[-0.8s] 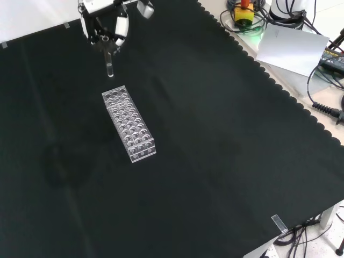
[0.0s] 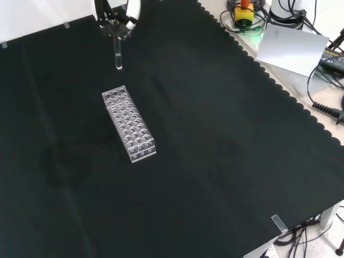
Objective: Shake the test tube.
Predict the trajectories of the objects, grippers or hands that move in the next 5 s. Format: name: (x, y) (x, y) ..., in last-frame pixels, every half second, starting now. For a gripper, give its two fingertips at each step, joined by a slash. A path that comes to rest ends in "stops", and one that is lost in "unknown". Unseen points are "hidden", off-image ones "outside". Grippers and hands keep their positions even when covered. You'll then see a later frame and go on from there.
clear glass test tube: (117, 46) (129, 59) (133, 58) (124, 37) (121, 28) (126, 41) (130, 55) (131, 59) (124, 46) (116, 25) (116, 27)
robot gripper: (113, 35)/(120, 34) (125, 46)/(133, 46) (129, 46)/(137, 46) (120, 25)/(128, 25) (116, 17)/(123, 16) (121, 30)/(128, 30) (126, 44)/(134, 43) (126, 48)/(134, 47) (119, 35)/(127, 34) (111, 15)/(119, 13) (111, 17)/(118, 16)

